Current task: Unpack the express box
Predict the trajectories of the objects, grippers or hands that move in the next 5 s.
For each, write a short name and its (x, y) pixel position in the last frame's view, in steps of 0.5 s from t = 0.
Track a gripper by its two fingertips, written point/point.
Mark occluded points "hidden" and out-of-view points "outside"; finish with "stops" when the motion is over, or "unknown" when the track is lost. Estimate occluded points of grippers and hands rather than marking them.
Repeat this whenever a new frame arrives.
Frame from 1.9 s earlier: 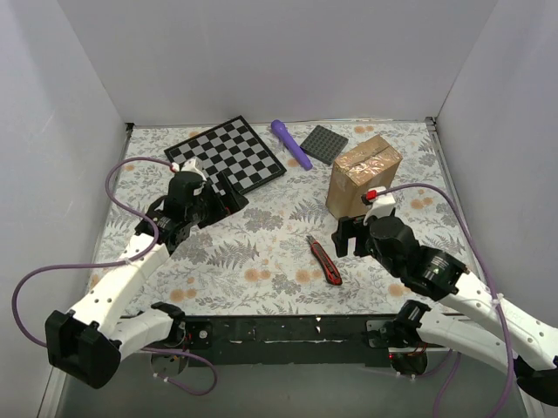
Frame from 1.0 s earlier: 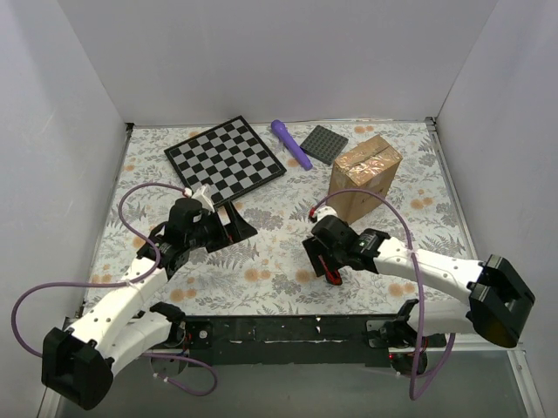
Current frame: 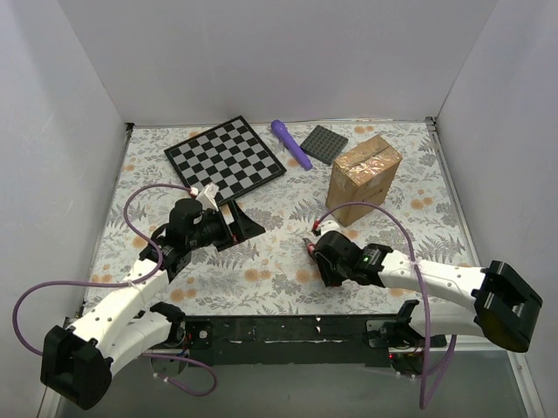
red and black utility knife: (322, 262) (298, 248) (292, 245) (289, 244) (288, 243) (288, 240) (286, 229) (283, 224) (279, 227) (276, 222) (273, 219)
robot's left gripper: (245, 238)/(265, 229) (261, 233)/(279, 227) (267, 235)/(285, 230) (274, 229)/(285, 226) (280, 229)/(284, 228) (282, 227)/(284, 226) (277, 212)/(278, 211) (273, 212)/(273, 212) (274, 217)/(274, 218) (269, 214)/(269, 215) (264, 207)/(264, 207)
robot's right gripper: (323, 276)/(334, 270) (295, 258)/(307, 251) (293, 259)/(304, 251) (291, 260)/(302, 252) (292, 259)/(303, 251) (290, 259)/(306, 249) (293, 245)/(318, 234) (299, 243)/(316, 232) (281, 242)/(295, 231) (276, 238)/(288, 227) (271, 232)/(279, 225)

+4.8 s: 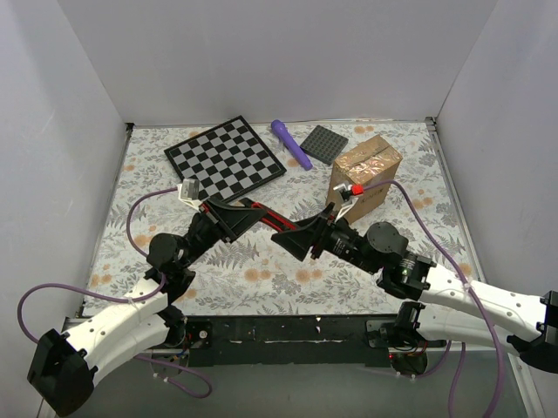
taped cardboard box: (363, 179) (363, 179) (363, 179) (363, 179) (363, 179) (363, 179) (363, 179) (363, 179) (348, 189) (325, 205) (301, 222)
red and black utility knife: (274, 219) (270, 219) (286, 203) (317, 173) (409, 132) hidden hidden (394, 142) (378, 152) (357, 170) (338, 196)
robot's left gripper: (266, 208)/(265, 208) (263, 210)/(262, 210) (264, 210)/(261, 212) (263, 215)/(265, 211) (270, 217)/(276, 208) (281, 193)/(290, 185) (287, 192)/(294, 184) (283, 195)/(292, 185) (278, 191)/(287, 180) (276, 199)/(283, 191) (249, 215)/(257, 205)
robot's right gripper: (272, 235)/(282, 226) (271, 231)/(279, 223) (274, 228)/(276, 225) (314, 184)/(319, 182) (403, 138)/(409, 141) (435, 149)/(441, 153) (421, 148)/(426, 151) (398, 144)/(403, 146) (372, 154)/(376, 156) (351, 173)/(356, 175) (330, 198)/(335, 199)

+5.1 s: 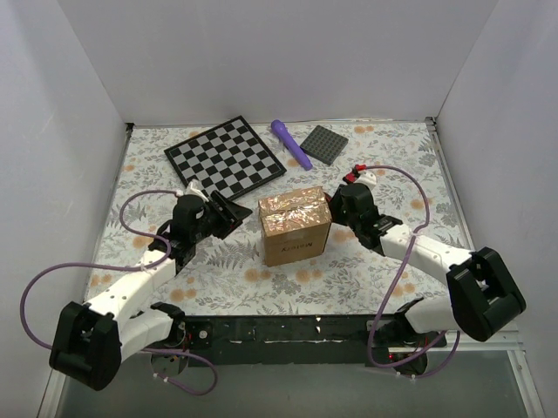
taped cardboard box: (295, 226) (293, 226) (281, 228) (278, 229) stops
red and black utility knife: (333, 203) (332, 209) hidden hidden (338, 189) (323, 183) (299, 187) (290, 197) (289, 199) (293, 193) (299, 183)
robot's left gripper: (242, 221)/(251, 210) (238, 247)/(246, 237) (239, 243)/(248, 233) (235, 238)/(246, 227) (214, 218)/(229, 202) (235, 170)/(245, 151) (270, 179)/(267, 176) (276, 180)/(274, 181) stops
robot's right gripper: (327, 206)/(332, 207) (328, 213)/(333, 214) (315, 230)/(320, 231) (312, 237)/(317, 237) (329, 214)/(334, 215) (326, 184)/(331, 183) (299, 198)/(302, 195) (288, 206)/(291, 203) (288, 206)/(290, 203) (288, 202)/(293, 197) (288, 199)/(291, 197)

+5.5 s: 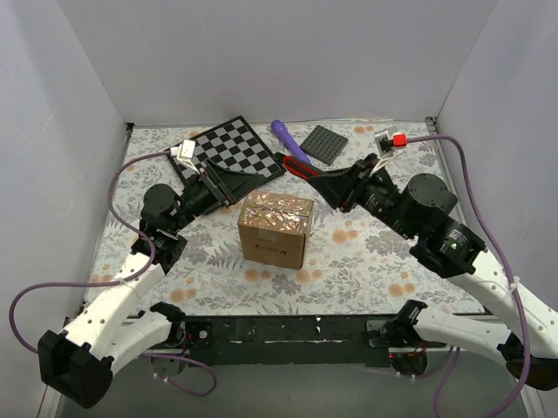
red and black utility knife: (306, 172) (323, 178) (304, 186) (283, 195) (279, 199) (278, 199) (277, 198) (277, 187) (279, 177) (277, 181) (275, 184)
robot's left gripper: (258, 180)/(265, 175) (229, 193)/(244, 180) (255, 183)/(264, 178) (265, 180)/(260, 183) (272, 181)/(268, 184) (273, 188)/(269, 190) (271, 190)/(270, 191) (266, 180)/(265, 180) (262, 172)/(261, 172) (265, 176)/(264, 176) (264, 179)/(263, 179)
robot's right gripper: (311, 176)/(315, 174) (330, 171)/(337, 169) (307, 190)/(312, 187) (292, 198)/(295, 196) (283, 202)/(286, 199) (283, 200)/(286, 198) (283, 201)/(286, 198) (281, 199)/(291, 187) (281, 190)/(291, 181) (272, 181)/(280, 175) (272, 175)/(276, 172)

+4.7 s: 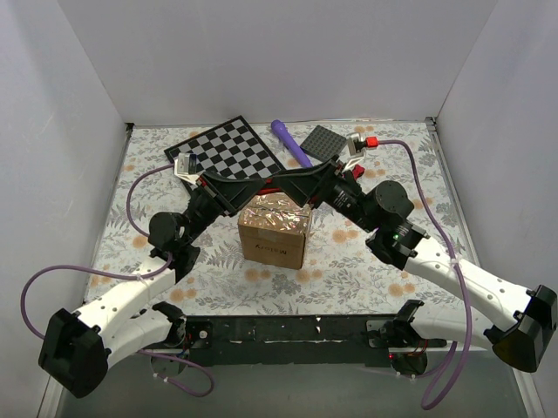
red and black utility knife: (276, 184) (275, 184) (275, 183) (292, 173) (326, 156) (327, 171) (321, 188) (318, 202) (327, 194) (336, 187) (329, 186)
robot's left gripper: (265, 178)/(264, 179) (263, 179)/(262, 179) (264, 179)/(262, 179) (251, 184)/(249, 183) (216, 203)/(222, 197) (225, 236)/(236, 225) (237, 233)/(253, 220) (236, 223)/(255, 210) (221, 192)/(245, 180) (223, 186)/(245, 178) (243, 190)/(256, 189)
robot's right gripper: (273, 176)/(279, 172) (270, 176)/(276, 172) (270, 175)/(272, 173) (304, 160)/(308, 158) (328, 149)/(335, 148) (323, 162)/(330, 162) (317, 187)/(323, 186) (315, 194)/(321, 194) (333, 192)/(339, 192) (335, 178)/(342, 177) (327, 177)/(334, 175)

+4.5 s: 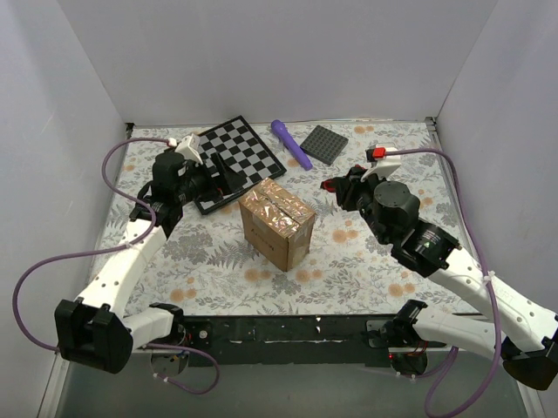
red and black utility knife: (337, 186) (329, 186) (321, 186) (309, 183) (297, 183) (285, 183) (272, 184) (270, 185) (269, 186) (270, 187) (272, 191)
robot's left gripper: (224, 186)/(246, 179) (244, 191)/(256, 190) (246, 199)/(252, 198) (246, 197)/(252, 197) (247, 198)/(252, 197) stops
robot's right gripper: (335, 178)/(342, 177) (327, 177)/(334, 176) (317, 178)/(324, 176) (308, 175)/(314, 173) (278, 177)/(283, 174) (264, 173)/(270, 169) (262, 175)/(267, 171) (260, 177)/(265, 173) (259, 179)/(264, 174) (259, 180)/(265, 175) (263, 184)/(269, 179)

